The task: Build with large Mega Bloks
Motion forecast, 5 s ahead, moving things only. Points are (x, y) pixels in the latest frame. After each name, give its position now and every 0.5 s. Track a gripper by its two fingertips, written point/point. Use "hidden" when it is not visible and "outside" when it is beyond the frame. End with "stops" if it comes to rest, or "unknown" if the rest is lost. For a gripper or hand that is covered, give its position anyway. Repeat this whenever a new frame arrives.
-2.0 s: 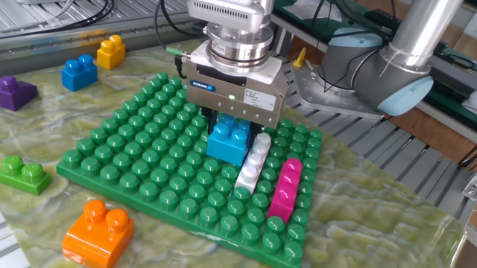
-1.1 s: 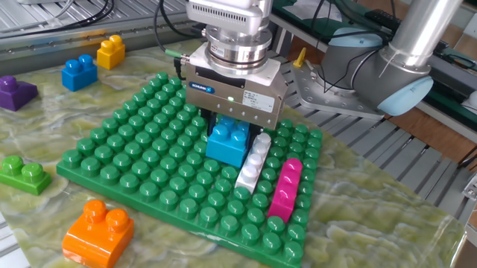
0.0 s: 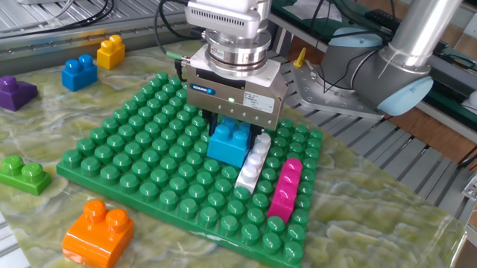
gripper: (230, 143)/(226, 142) (228, 145)/(224, 144) (232, 148)/(220, 145) (246, 150)/(210, 141) (249, 150)/(200, 138) (256, 137)/(206, 125) (247, 118)/(206, 109) (240, 116)/(188, 109) (231, 119)/(190, 116) (225, 118)/(183, 113) (226, 117)/(185, 112)

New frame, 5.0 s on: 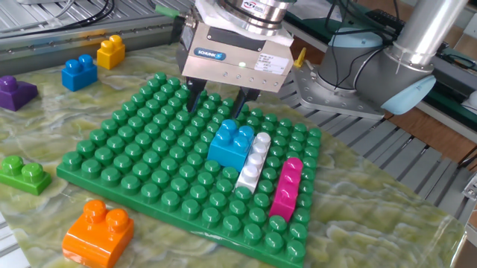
gripper: (226, 117)/(185, 112) (239, 114)/(205, 112) (235, 121)/(210, 120) (239, 126)/(214, 127) (242, 126)/(217, 127) (236, 123)/(211, 123) (227, 120)/(202, 119) (237, 115)/(213, 116) (243, 119)/(219, 119) (243, 123)/(219, 124) (240, 126)/(216, 127)

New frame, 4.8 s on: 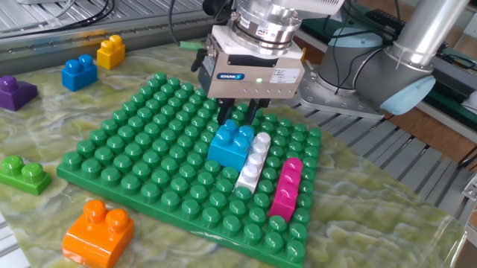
gripper: (242, 125)/(217, 125) (240, 128)/(216, 129) (242, 131)/(218, 132) (241, 130)/(218, 131) (242, 131)/(218, 132) (244, 132)/(220, 134) (244, 133)/(220, 134) (240, 134)/(216, 136) (236, 134)/(212, 135) (240, 120)/(216, 122) (247, 114)/(223, 118)

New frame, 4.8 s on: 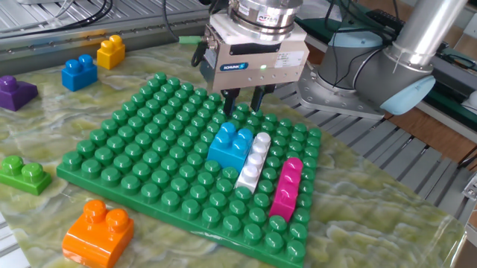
gripper: (249, 112)/(225, 116) (241, 123)/(217, 127) (237, 130)/(213, 136) (240, 130)/(217, 136) (240, 133)/(217, 139) (242, 132)/(219, 139) (242, 132)/(219, 138) (241, 128)/(218, 133) (237, 130)/(214, 135) (236, 134)/(214, 138) (239, 133)/(217, 138)

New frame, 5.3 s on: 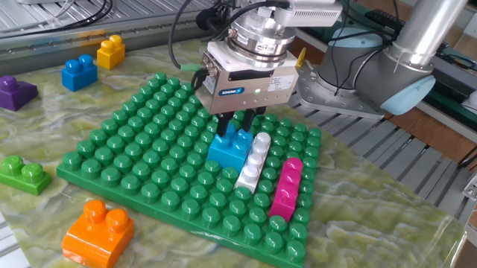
gripper: (240, 133)/(217, 137) (241, 135)/(219, 139) (241, 135)/(219, 139) (240, 136)/(217, 140) (236, 132)/(214, 136) (240, 120)/(217, 124) (238, 111)/(225, 110) (222, 131)/(207, 127) (222, 135)/(209, 130) (227, 140)/(214, 134) (190, 164)/(164, 151)

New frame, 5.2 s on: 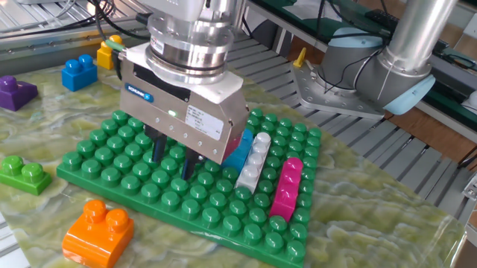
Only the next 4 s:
gripper: (181, 177)/(154, 162) (177, 177)/(164, 169) (183, 184)/(155, 169) (161, 210)/(132, 193) (169, 214)/(140, 197) (172, 224)/(126, 198) (151, 217)/(104, 193) (134, 221)/(86, 197) (139, 212)/(94, 188)

